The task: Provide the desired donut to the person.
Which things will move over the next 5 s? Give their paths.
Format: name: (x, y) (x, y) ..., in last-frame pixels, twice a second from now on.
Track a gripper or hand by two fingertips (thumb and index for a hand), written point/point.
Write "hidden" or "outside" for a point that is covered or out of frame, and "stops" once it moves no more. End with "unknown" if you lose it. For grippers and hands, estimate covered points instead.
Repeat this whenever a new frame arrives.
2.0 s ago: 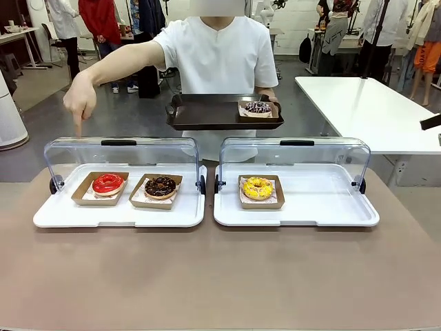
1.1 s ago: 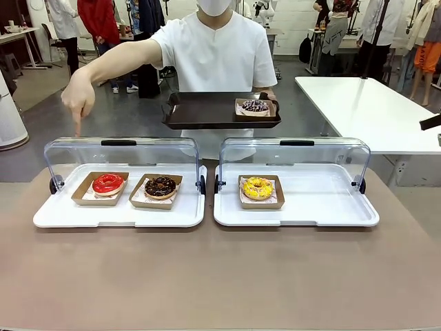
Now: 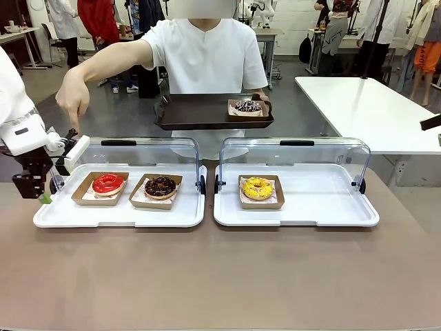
red glazed donut in a paper box: (101, 188) (101, 188) (101, 188) (101, 188) (101, 188) (101, 188) (101, 188) (101, 188) (101, 188) (94, 186) (85, 184)
hand on the left: (81, 115)/(76, 134) (83, 115)/(79, 133) (82, 114)/(79, 133) (83, 116)/(80, 134) (83, 115)/(79, 134) (85, 116)/(81, 136) (84, 117)/(79, 136) (82, 115)/(78, 136) (83, 116)/(78, 137) (84, 111)/(78, 131) (85, 106)/(79, 125)
robot's left gripper: (47, 203)/(65, 177) (52, 200)/(69, 175) (51, 201)/(69, 176) (57, 201)/(74, 177) (66, 210)/(82, 188) (68, 213)/(83, 192) (72, 214)/(87, 193) (73, 215)/(88, 195) (78, 214)/(88, 198) (82, 209)/(85, 203) (83, 206)/(84, 205)

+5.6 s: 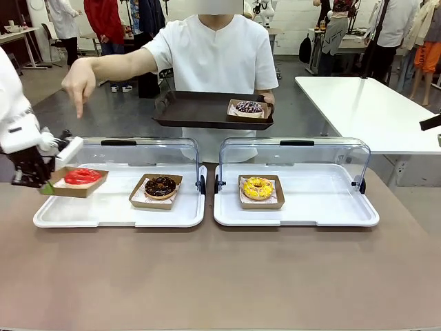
red glazed donut in a paper box: (74, 181) (59, 163) (46, 148) (47, 149) (47, 150) (48, 146) (57, 121) (91, 94) (128, 98) (146, 105) (164, 112)
black serving tray: (214, 110) (212, 112) (211, 115) (209, 120) (208, 126) (206, 129) stops
white-drizzled chocolate donut in a paper box: (248, 110) (247, 112) (247, 114) (248, 120) (250, 126) (251, 129) (250, 129) (249, 128) stops
hand on the left: (86, 99)/(79, 117) (129, 100)/(124, 115) (163, 102)/(158, 113) (159, 106)/(151, 117) (155, 111)/(145, 121) (152, 114)/(141, 123) (151, 114)/(140, 124) (151, 114)/(140, 124) stops
hand on the right: (267, 99)/(269, 110) (266, 101)/(268, 111) (266, 103)/(268, 113) (268, 105)/(271, 117) (270, 108)/(273, 120) (270, 110)/(275, 122) (269, 109)/(274, 122) stops
robot's left gripper: (52, 194)/(52, 193) (19, 174)/(19, 173) (11, 159)/(11, 158) (12, 160)/(13, 160) (13, 160)/(13, 159) (13, 160)/(13, 160) (18, 126)/(19, 125) (60, 97)/(60, 97) (116, 101)/(116, 101) (149, 112)/(149, 111) (155, 120)/(155, 120)

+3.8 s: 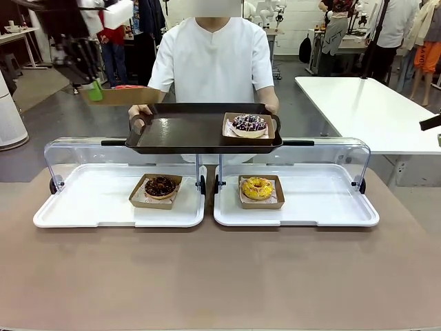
red glazed donut in a paper box: (121, 95) (139, 102) (157, 109) (168, 115) (167, 117) (167, 119) (167, 119) (166, 117) (166, 115) (176, 107) (212, 100)
black serving tray: (205, 129) (204, 128) (204, 127) (203, 127) (203, 126) (203, 126) (202, 124) (201, 122) (200, 120) (210, 112) (243, 102)
white-drizzled chocolate donut in a paper box: (249, 128) (248, 127) (248, 126) (247, 126) (246, 125) (246, 125) (245, 123) (245, 121) (244, 118) (251, 109) (277, 96)
hand on the left: (150, 114)/(140, 123) (149, 113)/(139, 123) (149, 113)/(139, 122) (148, 112)/(138, 122) (147, 112)/(138, 121) (147, 111)/(138, 121) (147, 110)/(137, 120) (146, 108)/(137, 118) (146, 106)/(136, 116) (156, 100)/(148, 110) (189, 98)/(187, 109)
hand on the right: (268, 108)/(273, 121) (268, 108)/(273, 121) (267, 107)/(272, 120) (267, 107)/(272, 119) (267, 106)/(271, 118) (267, 106)/(271, 118) (266, 105)/(270, 117) (264, 104)/(269, 115) (263, 103)/(267, 114) (266, 96)/(270, 105) (280, 85)/(286, 91)
robot's left gripper: (98, 99)/(98, 99) (139, 106)/(139, 105) (155, 119)/(156, 119) (153, 121)/(153, 121) (153, 122)/(155, 117) (151, 124)/(157, 111) (147, 125)/(156, 107) (113, 123)/(126, 105) (49, 146)/(69, 122) (44, 148)/(65, 123) (50, 148)/(68, 126)

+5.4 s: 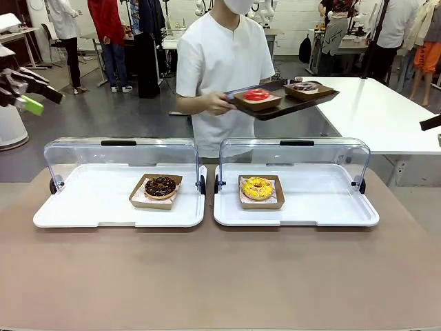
red glazed donut in a paper box: (257, 99) (307, 94) (341, 98) (364, 106) (375, 115) (379, 124) (383, 123) stops
black serving tray: (281, 97) (314, 90) (341, 94) (360, 101) (370, 110) (374, 119) stops
white-drizzled chocolate donut in a paper box: (308, 90) (327, 79) (341, 85) (354, 93) (363, 101) (369, 109) stops
hand on the left: (230, 99)/(234, 108) (287, 97)/(298, 105) (329, 102)/(340, 109) (360, 113)/(364, 118) (374, 122)/(374, 127) (379, 130)/(378, 136) (385, 130)/(383, 137) stops
hand on the right: (296, 79)/(302, 84) (307, 70)/(310, 76) (317, 79)/(316, 86) (329, 86)/(326, 93) (339, 94)/(333, 99) (345, 101)/(338, 105) (348, 101)/(340, 105) stops
robot's left gripper: (44, 114)/(64, 103) (7, 122)/(28, 105) outside/(5, 104) stops

